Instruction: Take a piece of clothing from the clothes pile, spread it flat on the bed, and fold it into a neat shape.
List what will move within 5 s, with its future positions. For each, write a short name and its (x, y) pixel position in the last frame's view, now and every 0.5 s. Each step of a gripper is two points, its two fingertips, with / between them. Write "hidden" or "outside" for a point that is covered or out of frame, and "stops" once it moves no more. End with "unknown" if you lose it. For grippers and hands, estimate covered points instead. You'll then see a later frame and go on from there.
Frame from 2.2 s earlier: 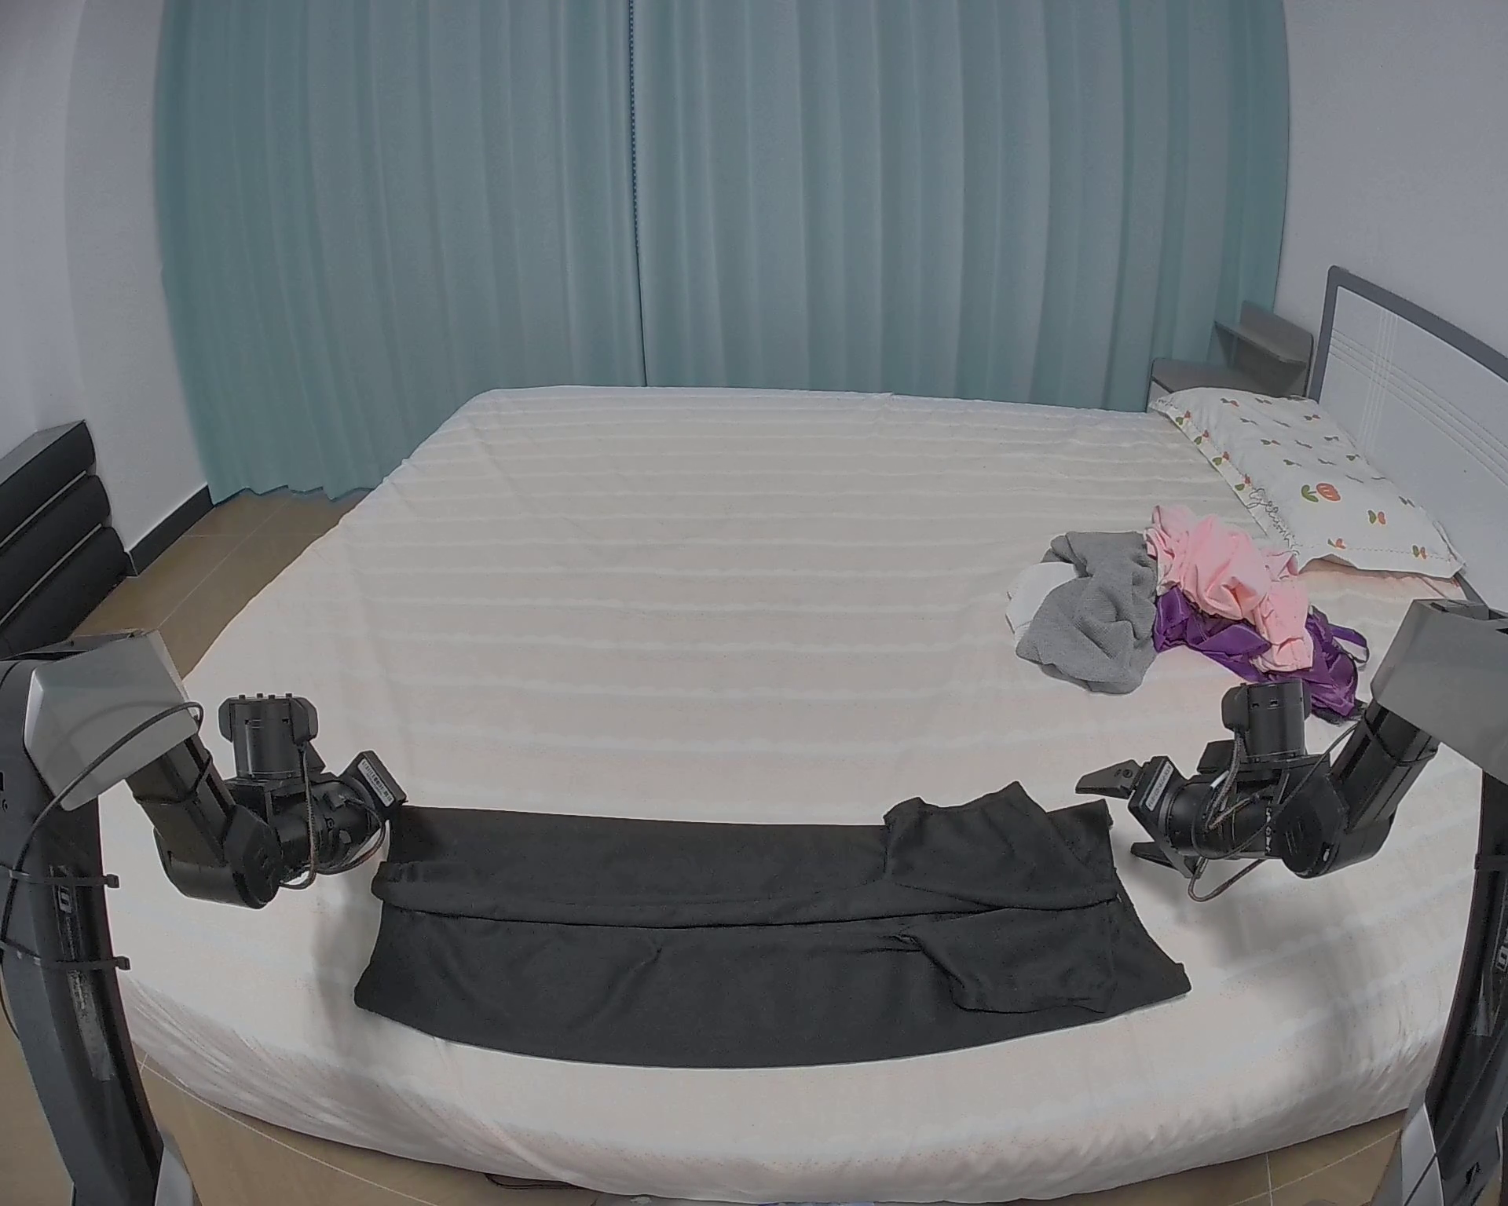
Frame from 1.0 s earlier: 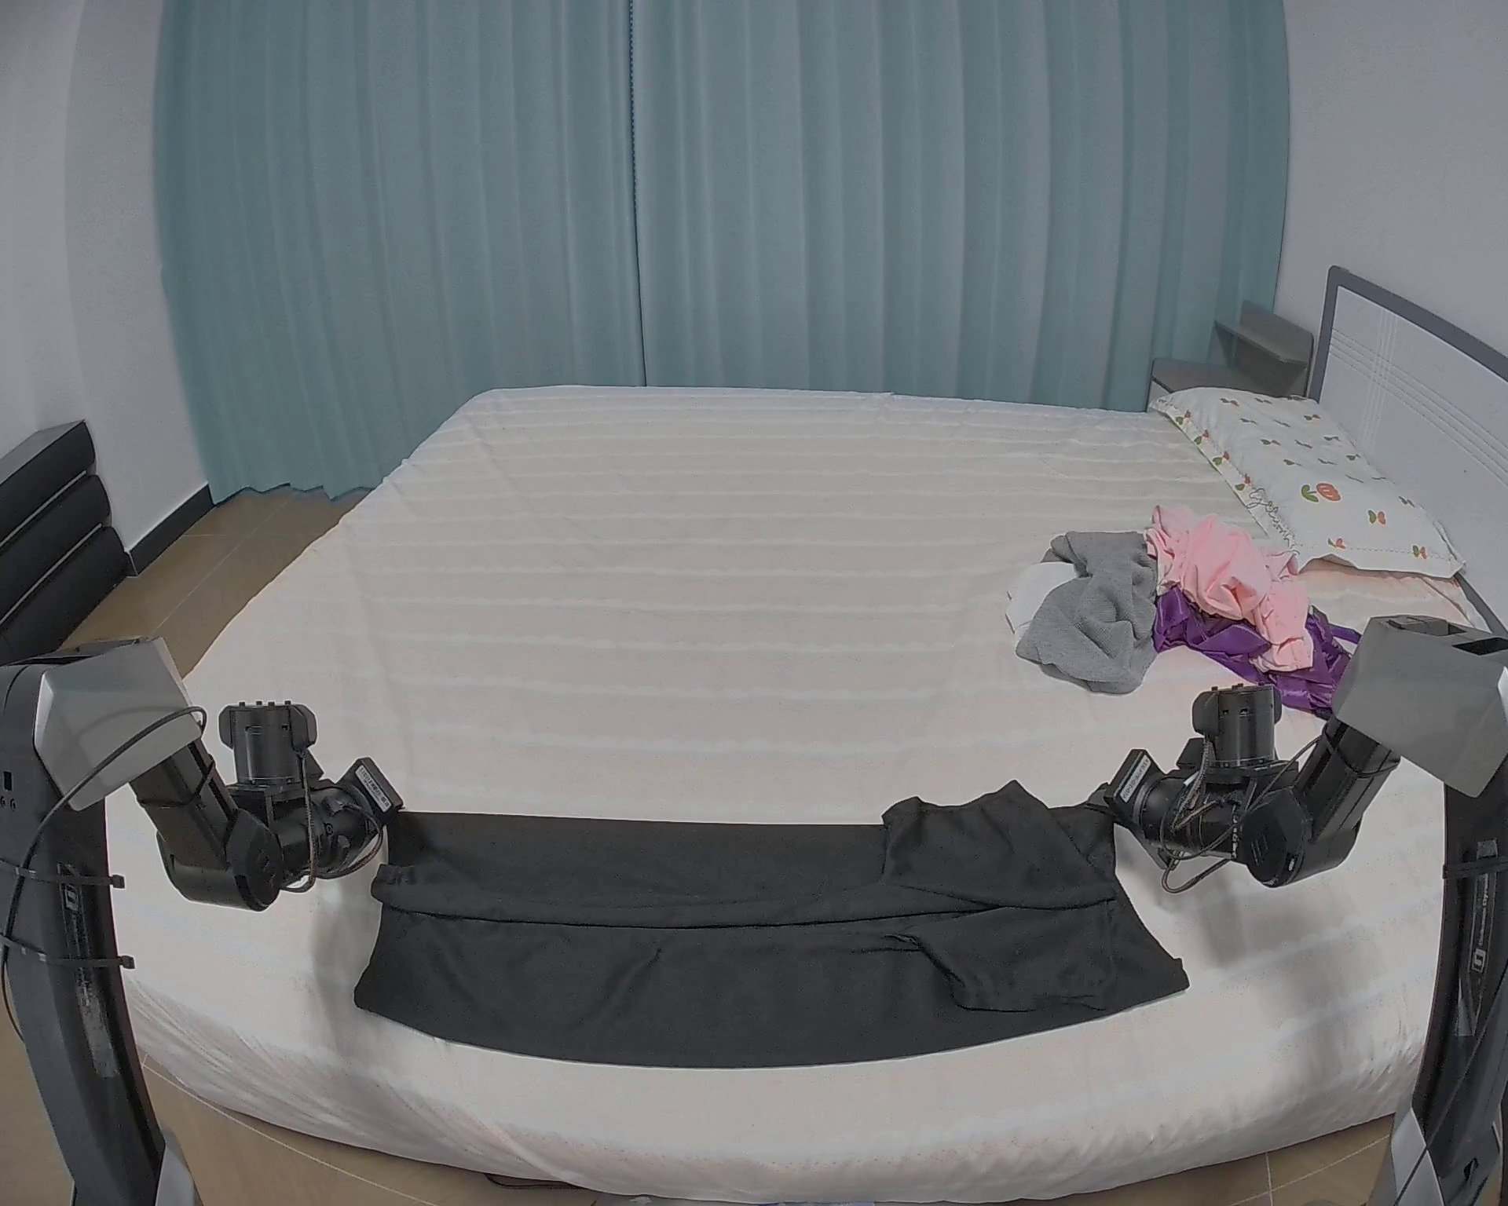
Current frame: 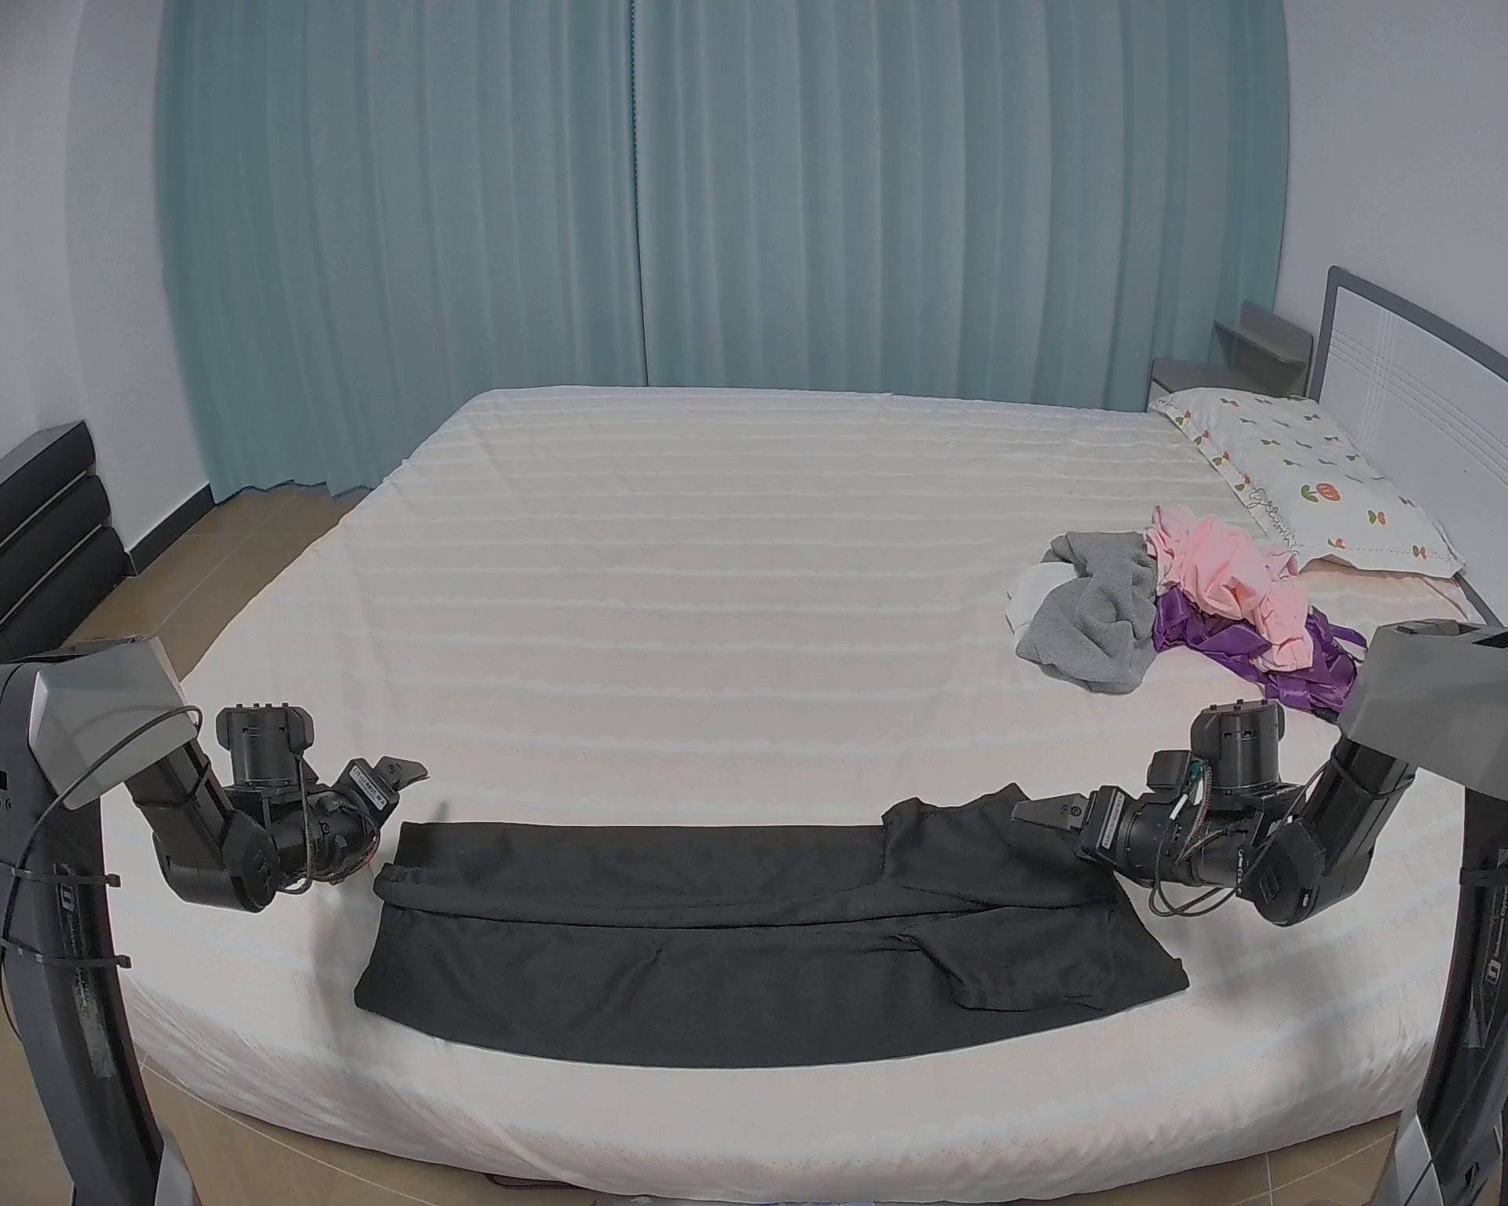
robot's left gripper: (371, 839)/(421, 772) (371, 840)/(421, 773) (372, 843)/(423, 775) (366, 836)/(417, 767) (364, 890)/(427, 824) (393, 875)/(411, 858) (394, 847)/(398, 844) stops
robot's right gripper: (1020, 813)/(1081, 850) (1062, 863)/(1067, 865) (1079, 880)/(1082, 881) (1075, 896)/(1096, 904) (1086, 849)/(1145, 896) (1111, 855)/(1172, 914) (1062, 854)/(1123, 925) (1050, 853)/(1113, 922) (1080, 890)/(1084, 894) (1074, 883)/(1105, 915) (1055, 807)/(1112, 885)

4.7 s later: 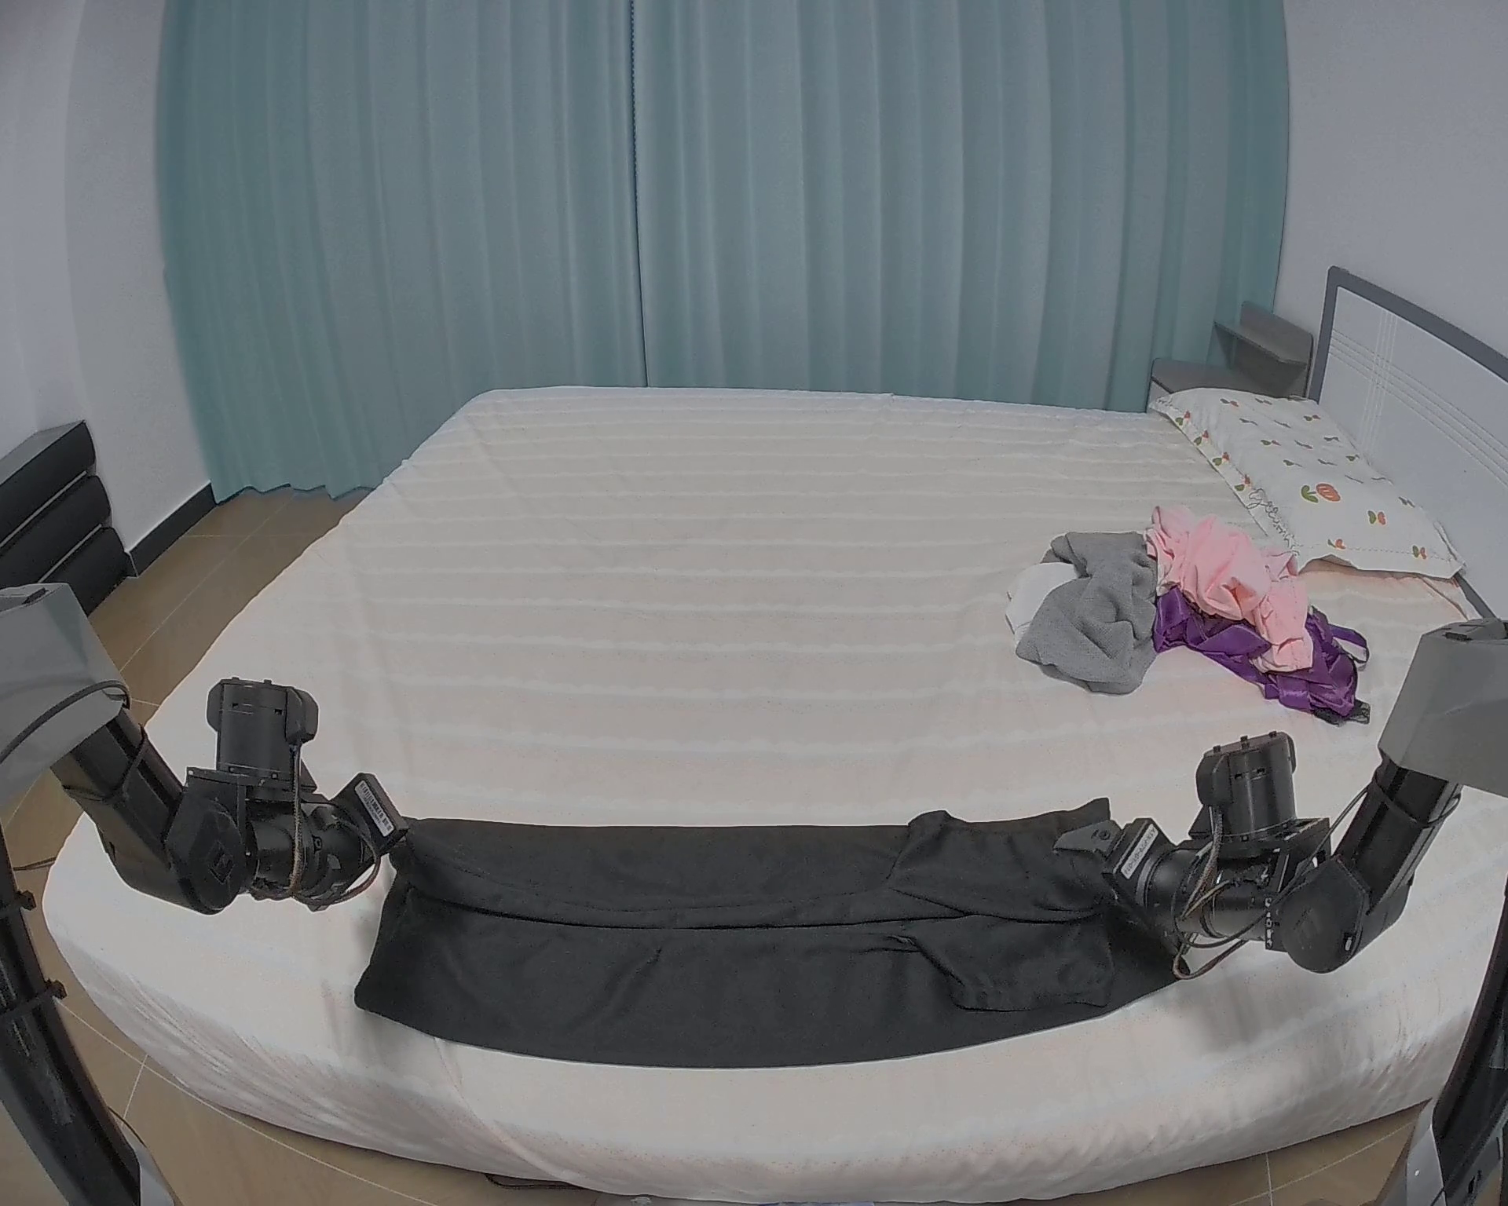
black shirt: (766, 935) (766, 935) (766, 935) (766, 935) (766, 935) (766, 935) (764, 934) (758, 917) (756, 902) (761, 926) (763, 936)
robot's left gripper: (394, 840)/(398, 836) (395, 838)/(398, 834) (395, 839)/(399, 835) (395, 841)/(400, 837) (395, 840)/(399, 836) (394, 839)/(397, 835) (391, 833)/(395, 829) (390, 757)/(394, 753) (383, 718)/(386, 715) (382, 816)/(386, 813) (380, 865)/(384, 862)
robot's right gripper: (1063, 848)/(1125, 916) (1040, 818)/(1097, 897) (1022, 844)/(1079, 922) (1007, 874)/(1068, 948) (1039, 860)/(1073, 906) (1059, 880)/(1063, 885) (1072, 865)/(1075, 870) (1071, 776)/(1074, 781) (1079, 752)/(1082, 757) (1089, 830)/(1093, 834) (1077, 885)/(1080, 888)

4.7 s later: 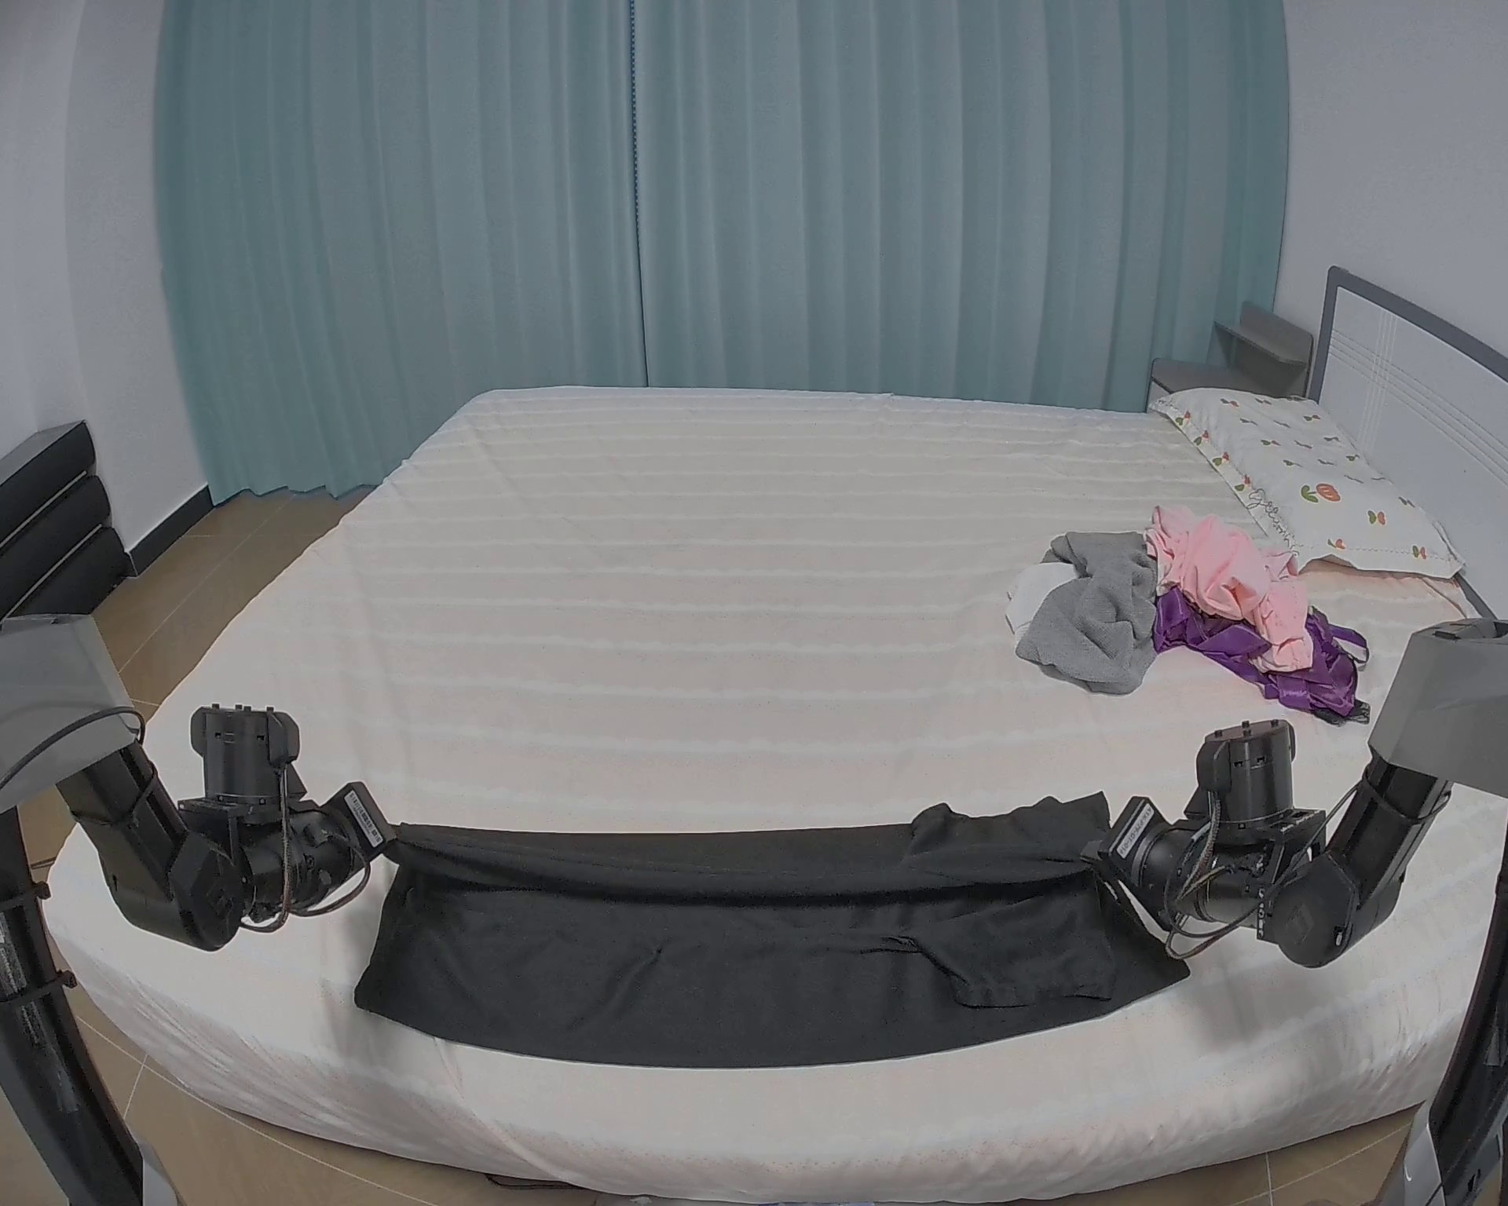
black shirt: (763, 935) (763, 936) (763, 937) (763, 937) (763, 937) (763, 937) (763, 937) (763, 913) stops
robot's left gripper: (380, 833)/(384, 830) (379, 881)/(391, 873) (350, 856)/(420, 799) (402, 829)/(442, 798) (397, 811)/(400, 808) (393, 808)/(396, 805) (352, 849)/(407, 783) (355, 884)/(406, 808) (361, 841)/(423, 782) (380, 840)/(459, 807) (392, 860)/(476, 834)
robot's right gripper: (1089, 854)/(1093, 858) (1068, 888)/(1078, 897) (1070, 845)/(1130, 910) (1079, 845)/(1135, 911) (1081, 847)/(1137, 913) (1082, 848)/(1136, 916) (1087, 845)/(1136, 919) (1098, 847)/(1140, 925) (1098, 850)/(1140, 928) (1087, 855)/(1130, 931) (1077, 860)/(1122, 936)

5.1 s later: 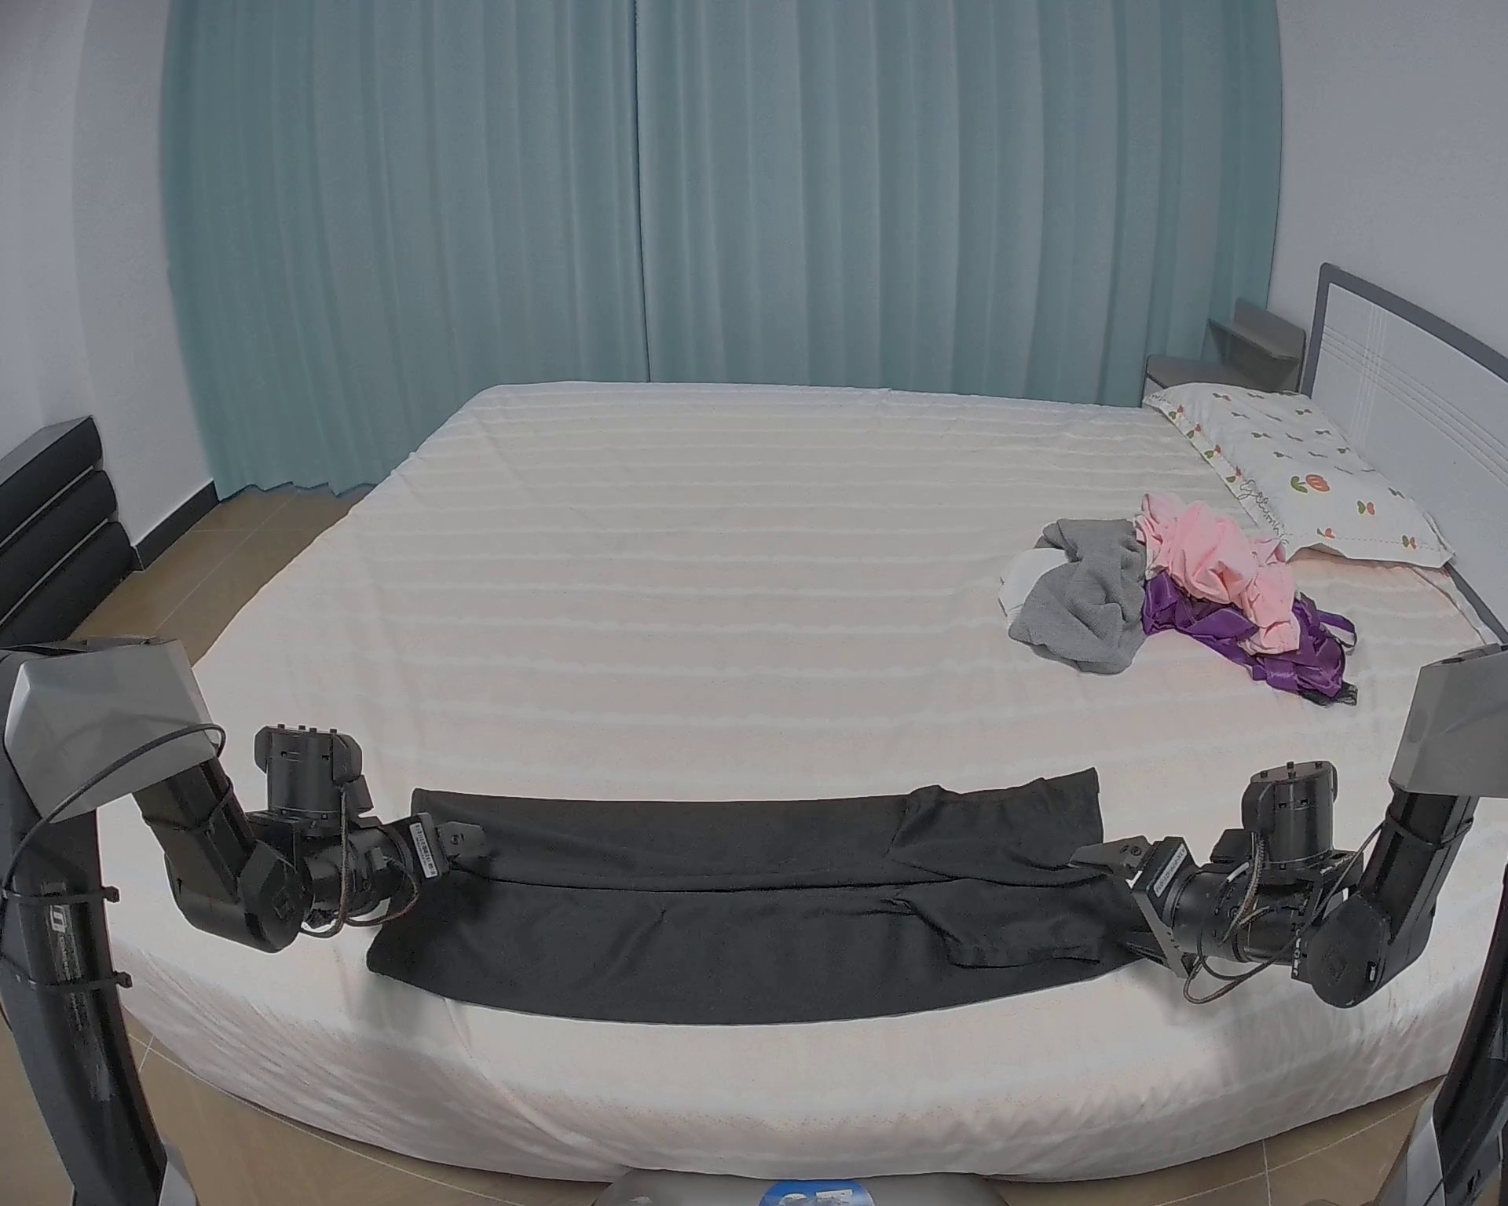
black shirt: (763, 902) (763, 902) (763, 902) (763, 897) (764, 884) (767, 867) (759, 867) (719, 869) (653, 862) (636, 871) (623, 879)
robot's left gripper: (393, 859)/(478, 833) (396, 866)/(482, 842) (440, 862)/(447, 860) (436, 836)/(443, 834) (438, 831)/(445, 829) (461, 806)/(468, 803) (476, 796)/(483, 793) (538, 789)/(545, 787) (626, 767)/(635, 764) (685, 769)/(701, 765) (657, 782)/(766, 739)

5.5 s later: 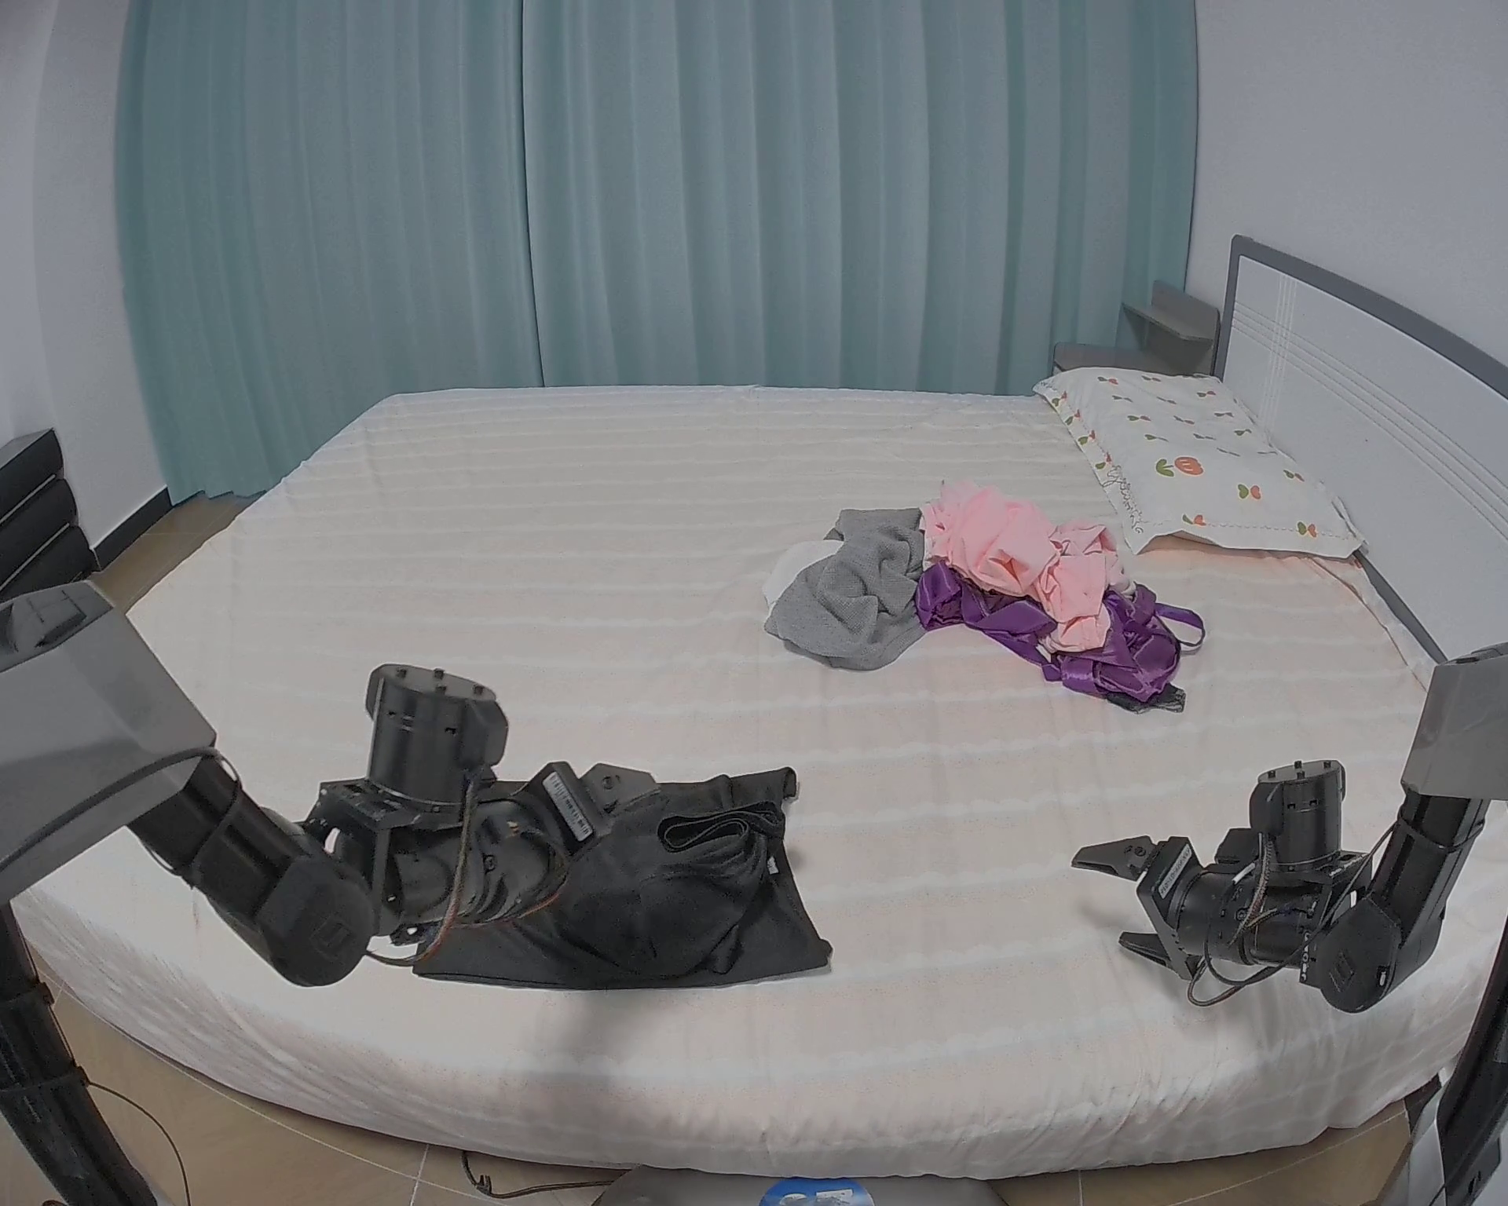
black shirt: (627, 883) (628, 874) (634, 850) (687, 842) (787, 845) (854, 853) (871, 859) (873, 860) (875, 861) (877, 868) (881, 895)
robot's left gripper: (561, 856)/(649, 782) (512, 920)/(573, 830) (506, 904)/(549, 806) (473, 906)/(510, 809) (460, 915)/(493, 819) (460, 921)/(494, 826) (461, 921)/(495, 827) (461, 922)/(496, 829) (461, 922)/(496, 828) (459, 926)/(498, 835) (458, 930)/(499, 841)
robot's right gripper: (1079, 861)/(1125, 937) (1067, 870)/(1114, 944) (1066, 877)/(1114, 951) (1066, 878)/(1114, 949) (1018, 892)/(1082, 950) (915, 849)/(1014, 878) (916, 869)/(1023, 868) (1017, 886)/(1116, 896) (1069, 853)/(1155, 883) (959, 806)/(1044, 853) (881, 788)/(965, 841)

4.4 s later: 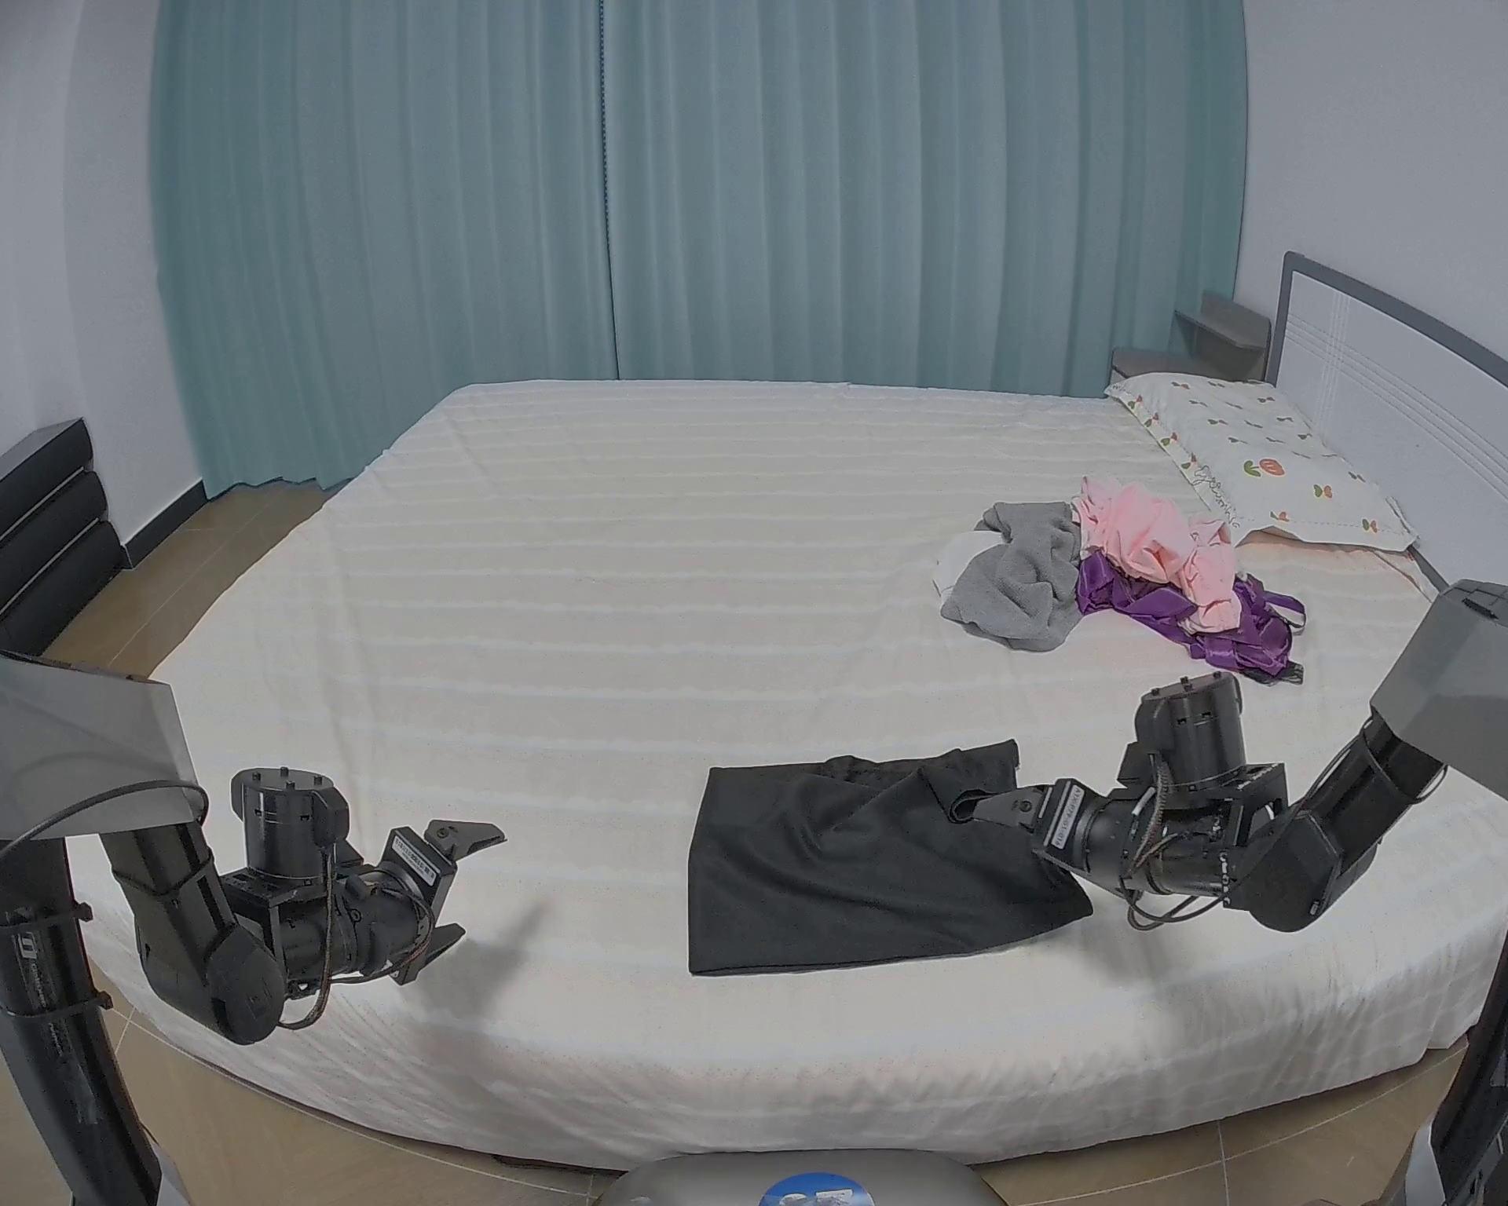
black shirt: (877, 862) (880, 890) (886, 911) (898, 909) (898, 909) (898, 909) (895, 881) (860, 879) (793, 884) (766, 886) (766, 886)
robot's left gripper: (459, 924)/(497, 832) (458, 930)/(499, 840) (459, 930)/(499, 841) (459, 929)/(499, 840) (459, 929)/(500, 840) (460, 937)/(507, 854) (463, 938)/(511, 856) (466, 935)/(515, 853) (472, 934)/(524, 852) (515, 845)/(577, 769) (566, 823)/(633, 759)
robot's right gripper: (986, 812)/(1070, 858) (889, 794)/(974, 846) (949, 738)/(1022, 795) (987, 740)/(1058, 793) (1003, 754)/(1073, 807) (1024, 779)/(1091, 835) (1033, 795)/(1096, 855) (1031, 797)/(1094, 856) (1026, 800)/(1091, 859) (1011, 811)/(1077, 868) (998, 821)/(1066, 876)

